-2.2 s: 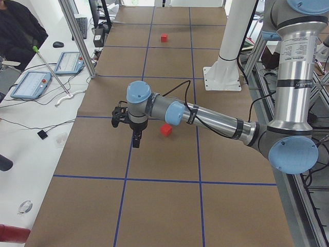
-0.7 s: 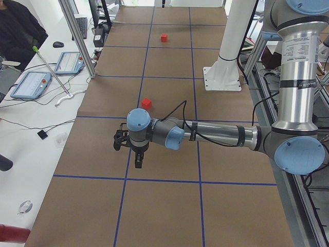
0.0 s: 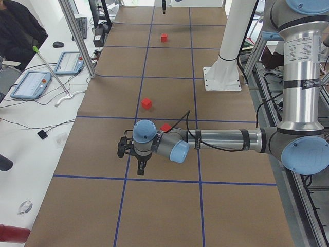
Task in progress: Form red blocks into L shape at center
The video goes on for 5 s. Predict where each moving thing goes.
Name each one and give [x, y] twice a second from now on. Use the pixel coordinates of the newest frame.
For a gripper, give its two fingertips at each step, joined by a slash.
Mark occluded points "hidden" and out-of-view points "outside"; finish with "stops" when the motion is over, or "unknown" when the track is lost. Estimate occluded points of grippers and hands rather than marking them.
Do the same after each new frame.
red block: [164, 38] [164, 38] [164, 38] [164, 38] [164, 38] [164, 38] [164, 38] [164, 46] [164, 57] [164, 68] [166, 73]
robot's right gripper: [164, 15]/[164, 11] [162, 27]/[164, 23] [163, 34]/[165, 31] [164, 38]/[166, 34] [164, 38]/[166, 34] [164, 39]/[166, 35] [165, 39]/[166, 37] [162, 40]/[163, 38] [160, 53]/[161, 51] [166, 69]/[167, 66] [167, 75]/[168, 71]

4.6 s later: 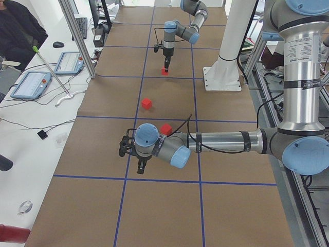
robot's left gripper: [141, 169]/[145, 152] [142, 168]/[146, 151] [142, 168]/[146, 151] [142, 168]/[146, 151] [141, 167]/[145, 150] [136, 146]/[136, 130] [143, 113]/[139, 100] [152, 103]/[145, 94] [152, 104]/[145, 96] [151, 105]/[144, 97] [151, 106]/[144, 99]
robot's right gripper: [166, 72]/[167, 69] [168, 75]/[169, 72] [169, 76]/[169, 73] [169, 77]/[170, 73] [169, 78]/[170, 72] [167, 71]/[168, 65] [163, 54]/[165, 49] [163, 51]/[165, 46] stops

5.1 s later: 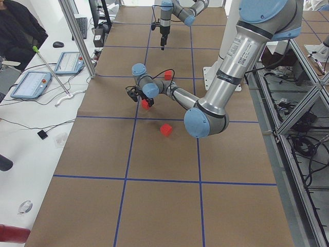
red block: [146, 104] [145, 98] [146, 92] [150, 84] [154, 77] [157, 73] [158, 74] [160, 74] stops
robot's left gripper: [150, 106]/[144, 99] [149, 105]/[144, 101] [147, 90]/[144, 85] [153, 79]/[154, 74] [153, 74]/[155, 70] [156, 75]/[158, 71] [157, 76]/[159, 72] stops
robot's right gripper: [163, 50]/[165, 45] [163, 50]/[165, 45] [161, 46]/[163, 41] [160, 42]/[162, 37] stops

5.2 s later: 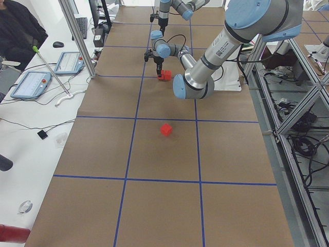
robot's left gripper: [160, 77]/[161, 73] [160, 78]/[161, 74] [161, 78]/[162, 74] [162, 78]/[163, 74] [162, 78]/[163, 73] [162, 78]/[163, 73] [162, 77]/[163, 70] [160, 74]/[161, 66] [162, 96]/[162, 86] [167, 121]/[162, 111] [167, 130]/[159, 121]

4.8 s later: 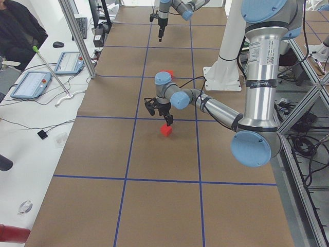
red block: [166, 130] [166, 130] [166, 130] [166, 130] [166, 129] [167, 125] [166, 119] [159, 94] [158, 82] [160, 79] [161, 79]
robot's left gripper: [168, 127]/[161, 118] [168, 132]/[158, 124] [168, 134]/[159, 126] [170, 135]/[161, 127] [170, 135]/[163, 129] [170, 127]/[164, 122] [164, 106]/[157, 103] [162, 89]/[155, 88] [162, 81]/[155, 81] [165, 80]/[158, 80] [166, 80]/[159, 80]
robot's right gripper: [160, 42]/[162, 37] [160, 42]/[162, 37] [160, 42]/[162, 37] [160, 42]/[162, 37] [160, 42]/[162, 37] [160, 42]/[162, 37] [159, 40]/[161, 35] [159, 36]/[161, 31] [159, 33]/[160, 28] stops

